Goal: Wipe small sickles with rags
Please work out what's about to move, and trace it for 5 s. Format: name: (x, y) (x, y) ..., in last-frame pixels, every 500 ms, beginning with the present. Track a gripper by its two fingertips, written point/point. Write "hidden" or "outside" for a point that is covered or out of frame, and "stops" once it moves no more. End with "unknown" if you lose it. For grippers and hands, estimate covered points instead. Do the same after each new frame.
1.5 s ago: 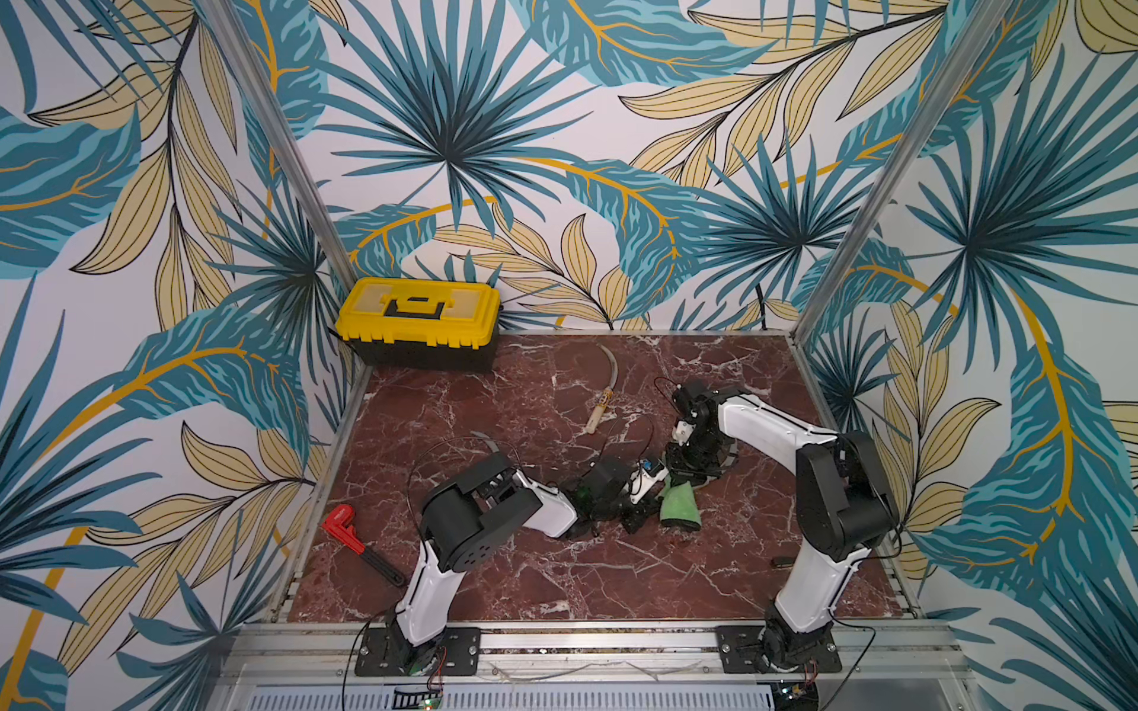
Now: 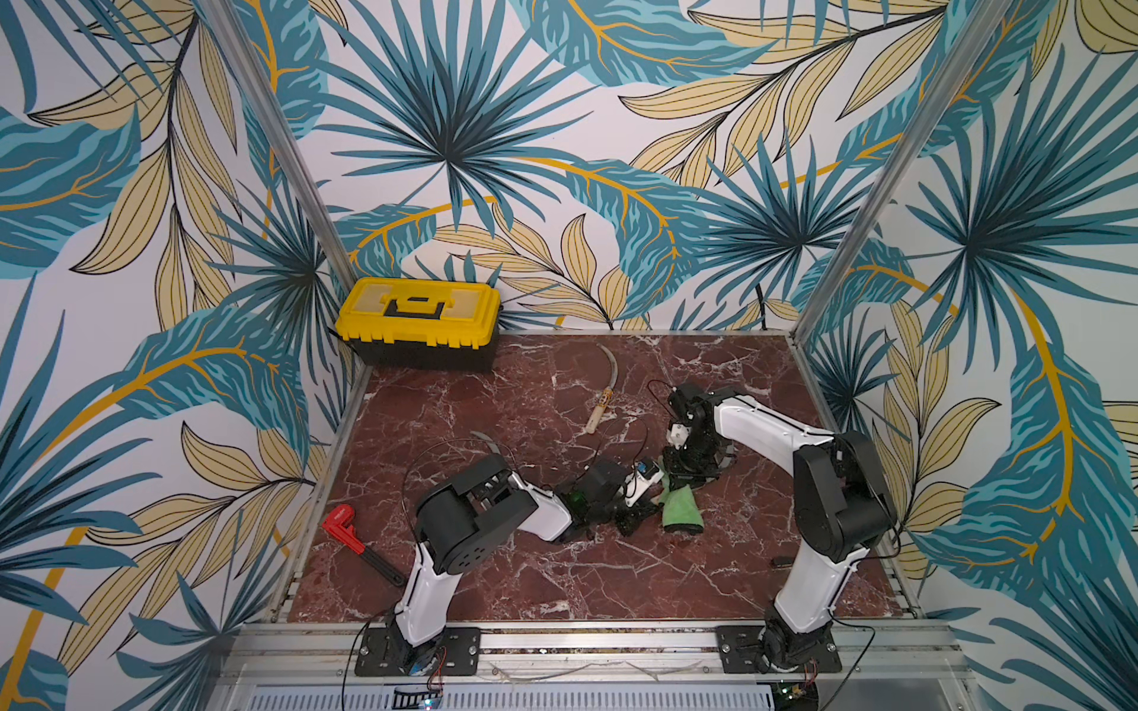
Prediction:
green rag: (681, 498) (691, 494) (700, 490) (708, 478) (720, 471) (740, 462) (741, 466) (740, 463) (733, 444) (722, 446) (712, 475)
robot's left gripper: (650, 502)/(655, 509) (647, 503)/(652, 510) (633, 510)/(639, 517) (620, 511)/(630, 522) (641, 485)/(651, 499) (669, 483)/(678, 498) (682, 485)/(691, 500) (673, 484)/(681, 497) (670, 490)/(675, 497) stops
robot's right gripper: (671, 491)/(677, 491) (677, 491)/(682, 491) (695, 487)/(701, 487) (701, 469)/(707, 469) (715, 461)/(721, 462) (738, 451)/(744, 452) (741, 454)/(747, 456) (739, 454)/(745, 455) (733, 424)/(738, 426) (717, 440)/(722, 442) (703, 472)/(708, 473)

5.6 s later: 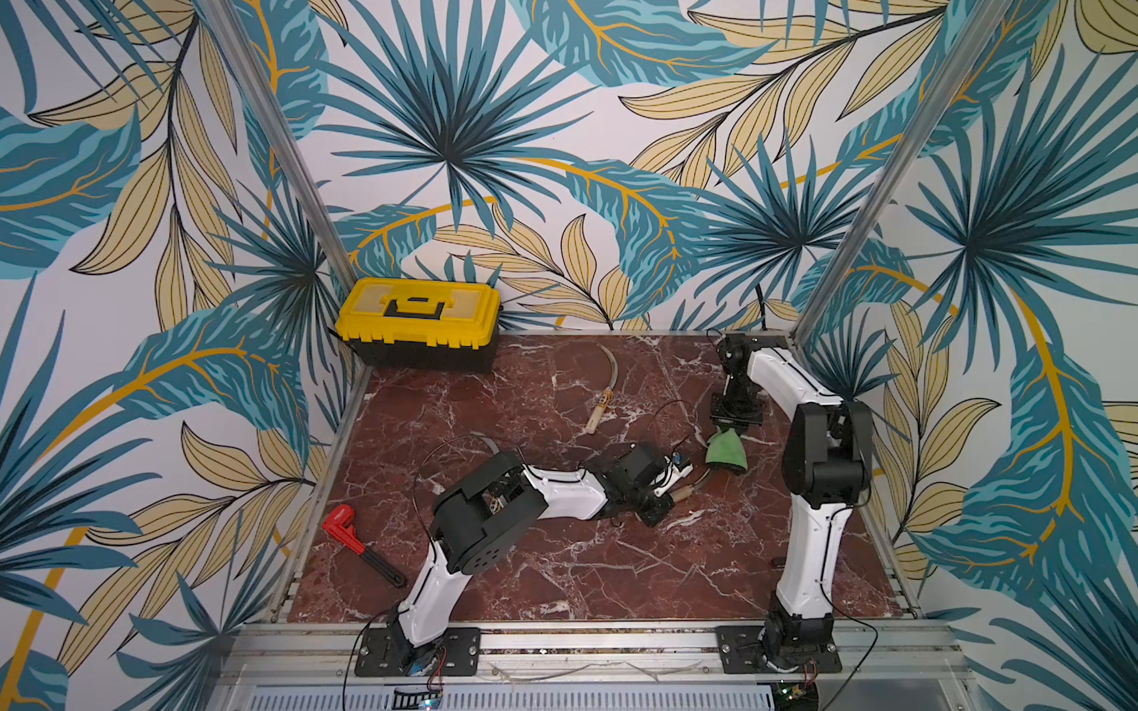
green rag: (727, 443) (725, 467) (727, 455) (718, 444) (711, 485) (717, 482) (725, 484) (733, 486) (742, 489) (729, 455) (717, 421)
small sickle with wooden handle: (692, 478) (692, 480) (692, 480) (692, 480) (692, 480) (692, 482) (689, 483) (687, 485) (685, 487) (673, 453) (662, 419)
robot's left gripper: (665, 497)/(671, 504) (665, 497)/(671, 504) (667, 498)/(672, 505) (666, 498)/(672, 505) (666, 499)/(672, 506) (665, 499)/(672, 507) (662, 498)/(672, 510) (670, 498)/(679, 510) (680, 496)/(685, 502) (665, 479)/(671, 484) (660, 424)/(665, 424)
robot's right gripper: (725, 435)/(730, 435) (720, 463)/(726, 463) (712, 479)/(717, 479) (715, 440)/(720, 440) (707, 478)/(713, 479) (715, 469)/(721, 470) (736, 481)/(741, 483) (744, 482)/(749, 485) (742, 478)/(747, 480) (745, 452)/(749, 454) (715, 413)/(718, 416)

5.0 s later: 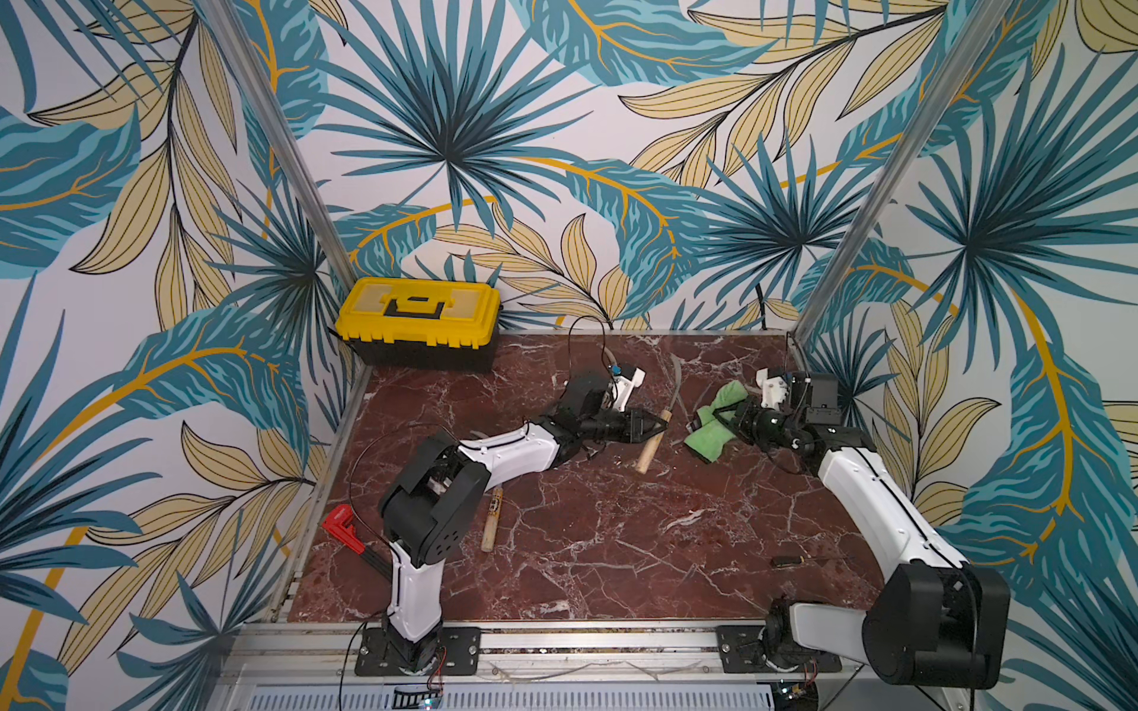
green rag: (717, 421) (686, 391) (661, 393) (653, 418) (661, 401) (652, 401) (649, 405) (649, 409) (649, 413) (650, 453) (674, 487)
small sickle with wooden handle: (662, 419) (643, 401) (641, 395) (638, 391) (635, 393) (633, 391) (633, 391) (633, 391) (633, 391) (631, 386) (627, 395)
robot's left gripper: (660, 424)/(665, 424) (646, 404)/(648, 402) (645, 395)/(646, 394) (643, 385)/(643, 384) (639, 387)/(639, 385) (638, 391)/(638, 389) (640, 364)/(640, 363) (638, 389)/(638, 387) (643, 394)/(643, 392) (643, 375)/(643, 374) (630, 397)/(630, 396)
robot's right gripper: (715, 413)/(718, 416) (679, 376)/(682, 379) (650, 382)/(653, 383) (634, 430)/(637, 430) (660, 411)/(665, 412) (640, 387)/(644, 388) (625, 452)/(629, 452) (660, 403)/(664, 404) (642, 393)/(646, 394) (627, 463)/(630, 463) (676, 481)/(684, 482)

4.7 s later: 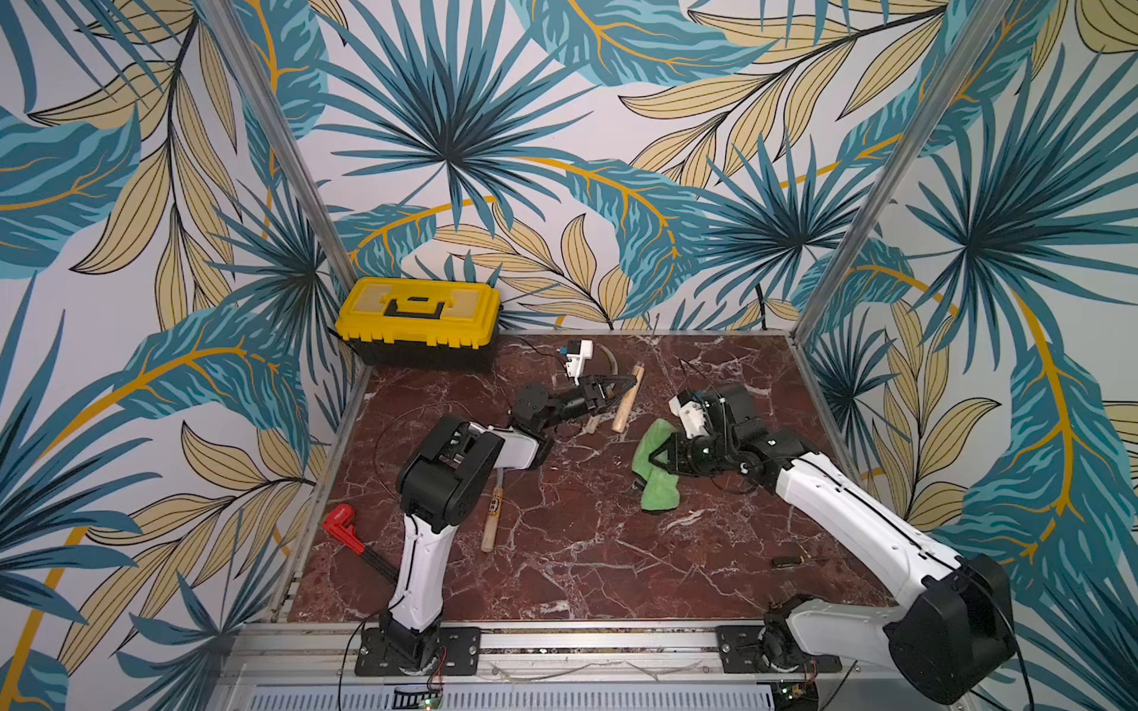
green rag: (656, 466) (686, 501) stops
small sickle with wooden handle: (631, 386) (624, 402) (623, 407) (623, 413) (622, 418) (621, 418) (621, 416) (623, 409) (626, 402) stops
robot's left gripper: (635, 382)/(636, 380) (628, 401)/(629, 399) (624, 407)/(625, 406) (620, 415)/(622, 413) (623, 416)/(625, 415) (623, 418)/(625, 416) (623, 418)/(625, 416) (625, 419)/(628, 416) (631, 423)/(634, 420) stops
robot's right gripper: (650, 459)/(655, 460) (680, 492)/(693, 495) (678, 488)/(710, 494) (684, 456)/(715, 465) (632, 404)/(655, 416) (612, 397)/(629, 407) (616, 404)/(623, 408) (618, 395)/(625, 400) (622, 388)/(629, 393) stops

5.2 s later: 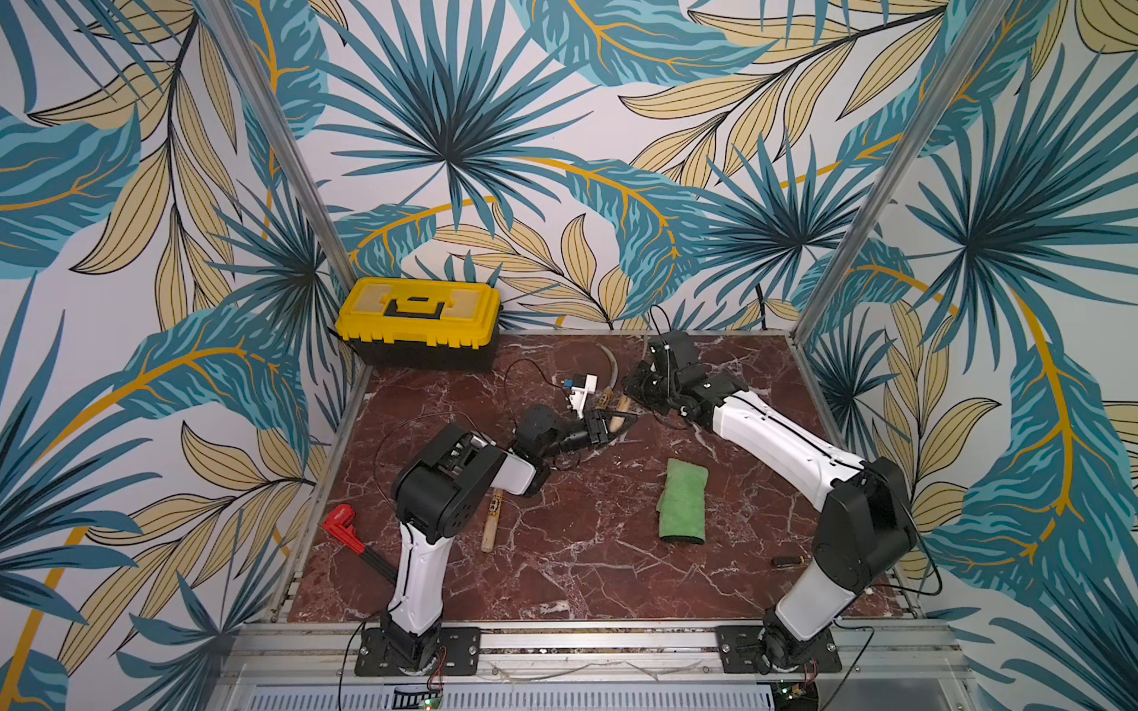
green rag: (683, 501) (683, 501) (683, 501) (683, 501) (683, 501) (681, 500) (680, 500) (679, 476) (670, 444) (660, 428) (656, 419)
small sickle with wooden handle: (626, 396) (621, 399) (616, 401) (611, 401) (607, 400) (602, 397) (598, 395) (597, 396) (596, 412) (615, 427) (618, 422)
robot's left gripper: (635, 421)/(637, 419) (636, 423)/(637, 421) (625, 427)/(627, 425) (620, 426)/(622, 424) (616, 424)/(618, 422) (612, 420)/(614, 418) (605, 416)/(606, 413) (603, 419)/(604, 417) (606, 434)/(607, 431) (624, 450)/(625, 447) (628, 453)/(629, 450)
robot's right gripper: (622, 382)/(630, 386) (622, 386)/(629, 391) (637, 382)/(667, 393) (671, 477)/(706, 483) (666, 497)/(701, 507) (663, 498)/(703, 509) (664, 500)/(688, 506) (671, 475)/(678, 475) (662, 442)/(668, 440) (649, 426)/(654, 424) (657, 413)/(662, 411)

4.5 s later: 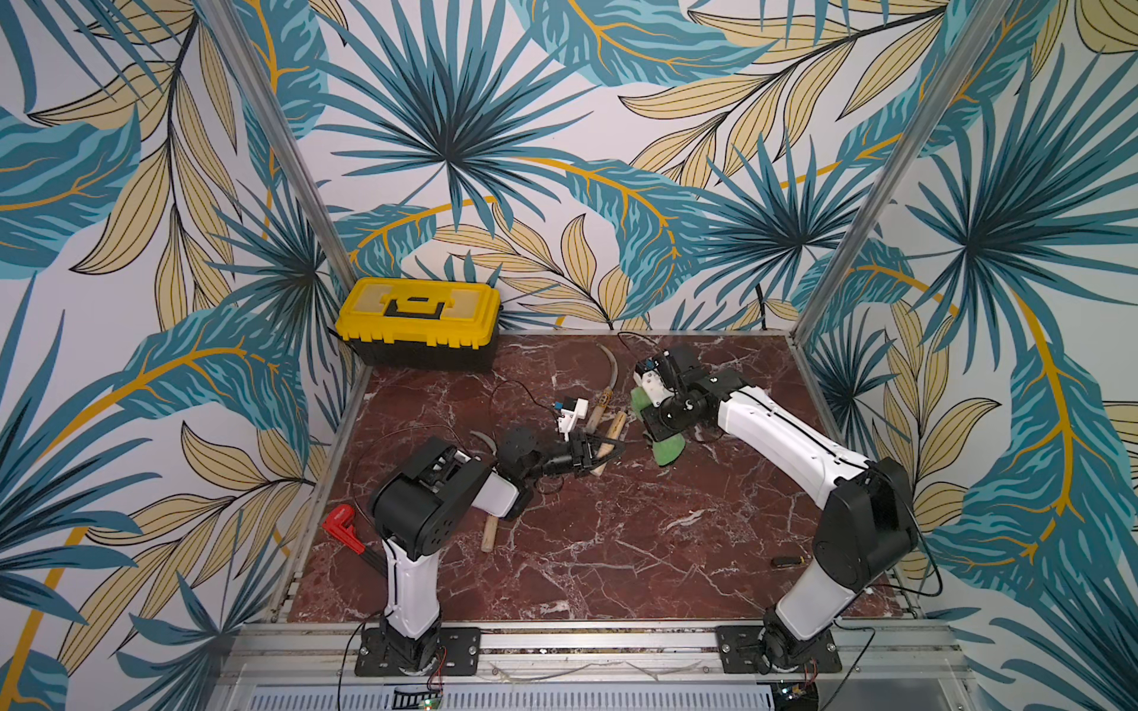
green rag: (660, 428) (656, 419) (653, 409) (649, 400) (643, 396) (635, 386) (639, 381) (650, 379) (662, 377) (658, 389) (658, 386)
robot's right gripper: (649, 426)/(654, 424) (657, 413)/(662, 411) (650, 397)/(655, 396) (635, 401)/(640, 399) (631, 398)/(636, 396) (623, 385)/(628, 383) (627, 382)/(631, 381) (644, 371)/(649, 371) (652, 379)/(657, 379) (648, 396)/(652, 397) (646, 389)/(650, 389)

